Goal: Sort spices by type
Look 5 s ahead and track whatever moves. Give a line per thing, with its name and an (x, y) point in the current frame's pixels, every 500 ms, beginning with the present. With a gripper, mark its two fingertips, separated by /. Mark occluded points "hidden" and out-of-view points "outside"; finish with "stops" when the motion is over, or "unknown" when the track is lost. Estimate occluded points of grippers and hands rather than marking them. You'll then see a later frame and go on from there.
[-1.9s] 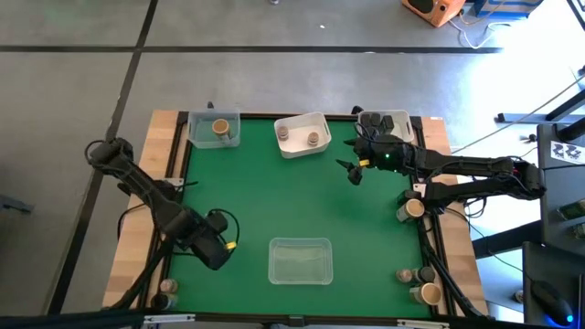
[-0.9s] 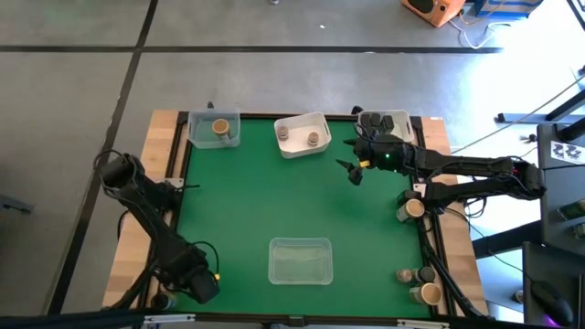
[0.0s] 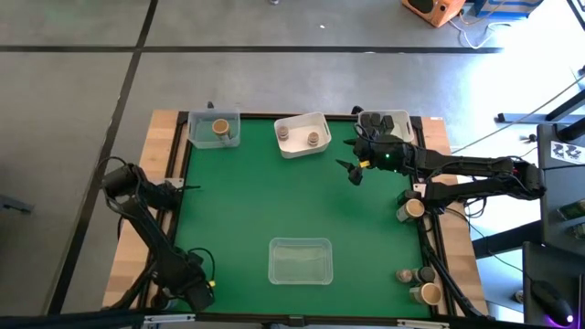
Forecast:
robot's left gripper: (167, 286)/(184, 296) (183, 265)/(197, 278) (208, 233)/(218, 248) (227, 199)/(234, 214) (229, 182)/(236, 197) (234, 185)/(242, 199) (234, 189)/(241, 200) (239, 189)/(244, 198) (263, 157)/(267, 166) (283, 128)/(288, 136) (297, 118)/(302, 126)

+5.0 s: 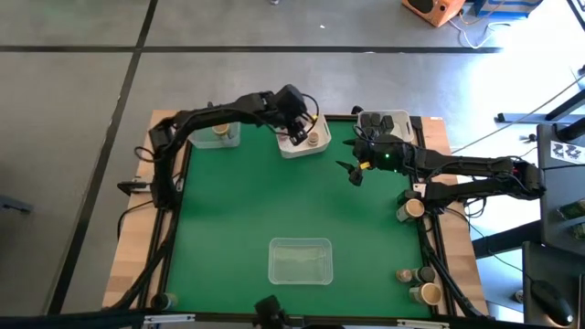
robot's left gripper: (297, 118)/(302, 126) (296, 127)/(301, 134) (295, 130)/(300, 138) (293, 129)/(298, 137) (293, 125)/(300, 135) (292, 128)/(297, 142) (269, 160)/(274, 174) (260, 190)/(262, 206) (269, 215)/(267, 232) (235, 243)/(236, 261) (184, 282)/(187, 299)

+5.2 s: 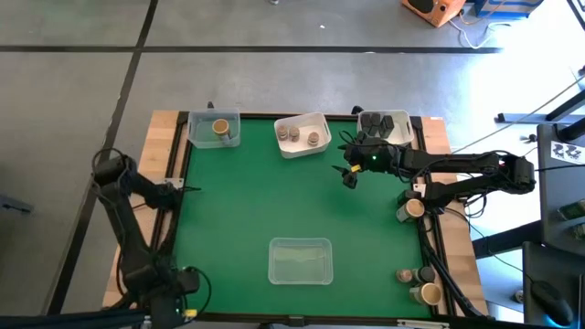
robot's left gripper: (174, 290)/(175, 308) (162, 294)/(163, 312) (160, 294)/(160, 313) (159, 294)/(160, 308) (167, 288)/(170, 301) (187, 263)/(192, 274) (225, 239)/(229, 251) (266, 225)/(268, 238) (282, 235)/(282, 248) (280, 239)/(280, 252) (283, 238)/(285, 254)

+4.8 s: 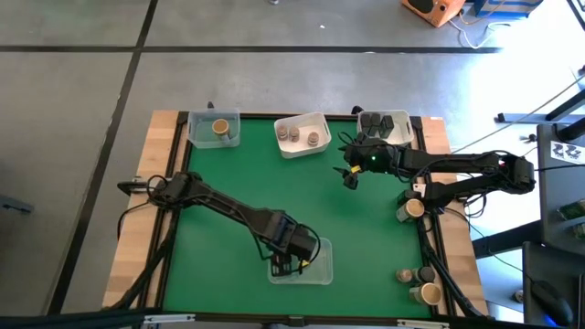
robot's left gripper: (281, 238)/(282, 253) (282, 237)/(284, 252) (275, 215)/(276, 232) (283, 227)/(285, 243) stops
robot's right gripper: (333, 167)/(339, 150) (333, 167)/(339, 150) (351, 173)/(358, 156) (375, 183)/(383, 166) (397, 200)/(407, 185) (402, 209)/(416, 197) (398, 222)/(413, 210) (384, 221)/(396, 207) (376, 207)/(387, 191) (376, 200)/(387, 186) (370, 203)/(380, 190)

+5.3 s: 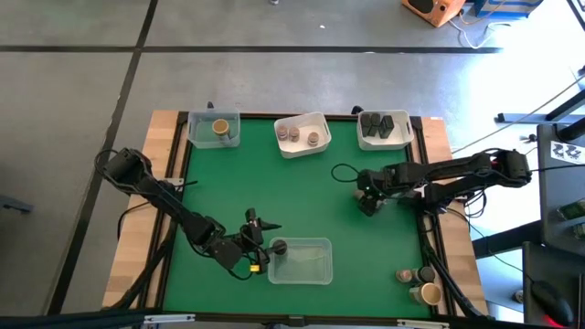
large spice jar with tan lid: (367, 197) (344, 185) (326, 180) (317, 185) stops
robot's left gripper: (282, 227)/(286, 243) (283, 227)/(286, 242) (285, 219)/(290, 234) (293, 182)/(300, 194) (298, 174)/(305, 186) (299, 177)/(305, 189) (295, 177)/(300, 190) (305, 173)/(311, 186) (320, 174)/(323, 190) (318, 173)/(323, 193) (315, 173)/(321, 190)
robot's right gripper: (361, 203)/(369, 191) (331, 191)/(337, 178) (319, 188)/(324, 174) (313, 191)/(317, 177) (309, 197)/(311, 182) (307, 198)/(309, 181) (309, 198)/(313, 178) (320, 195)/(325, 175) stops

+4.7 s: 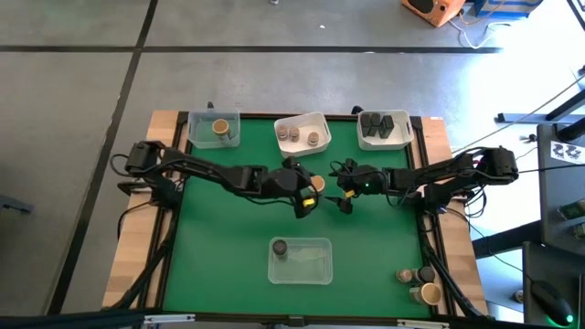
large spice jar with tan lid: (316, 187) (316, 188) (316, 188) (315, 188) (315, 189) (315, 187) (302, 196) (288, 200) (288, 203) (300, 200) (310, 194)
robot's left gripper: (316, 176)/(321, 194) (317, 173)/(323, 190) (318, 174)/(325, 191) (318, 172)/(324, 189) (315, 177)/(320, 194) (318, 176)/(324, 192) (315, 179)/(320, 195) (308, 180)/(315, 196) (274, 192)/(288, 201) (292, 198)/(305, 205) (299, 198)/(311, 206)

